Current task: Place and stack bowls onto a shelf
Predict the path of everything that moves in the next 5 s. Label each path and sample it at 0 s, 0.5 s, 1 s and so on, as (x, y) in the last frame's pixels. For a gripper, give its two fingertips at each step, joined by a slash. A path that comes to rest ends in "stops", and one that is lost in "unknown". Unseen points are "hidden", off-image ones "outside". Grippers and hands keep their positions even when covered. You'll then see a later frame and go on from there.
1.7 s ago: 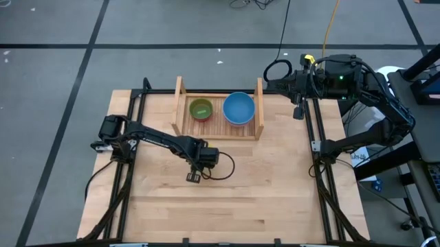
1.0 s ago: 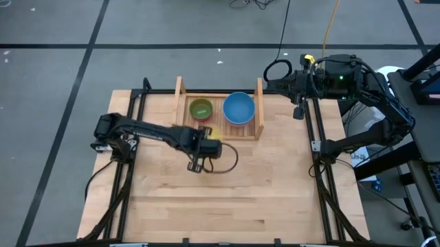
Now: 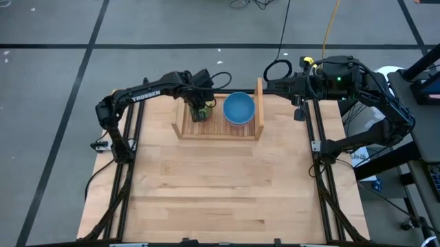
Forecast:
robot's left gripper: (203, 106)/(203, 106) (204, 111)/(204, 111) (198, 117)/(198, 117) (208, 110)/(209, 113) (212, 107)/(213, 110) (221, 99)/(221, 103) (202, 89)/(203, 94) (176, 85)/(176, 90) (149, 91)/(150, 96) (140, 100)/(140, 105) (132, 112)/(132, 116)
robot's right gripper: (275, 92)/(275, 85) (275, 92)/(275, 85) (275, 92)/(275, 85) (275, 92)/(275, 85) (275, 92)/(275, 85) (285, 90)/(286, 83) (309, 81)/(312, 73) (316, 78)/(319, 71) (348, 82)/(351, 75) (347, 96)/(349, 90) (345, 106)/(346, 100)

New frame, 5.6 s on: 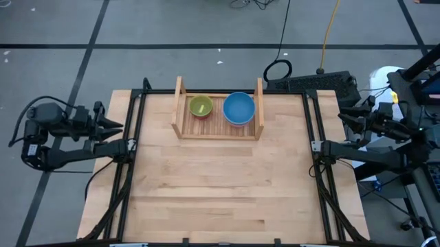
robot's left gripper: (126, 125)/(125, 129) (125, 130)/(125, 134) (132, 132)/(131, 136) (148, 132)/(148, 137) (151, 130)/(150, 134) (163, 136)/(163, 140) (169, 140)/(169, 143) stops
robot's right gripper: (337, 112)/(338, 107) (338, 115)/(339, 110) (333, 116)/(334, 111) (315, 118)/(316, 113) (303, 120)/(303, 116) (294, 125)/(294, 120) (286, 127)/(287, 122) (283, 130)/(283, 125) (280, 132)/(280, 127) (277, 134)/(277, 130) (276, 136)/(276, 131)

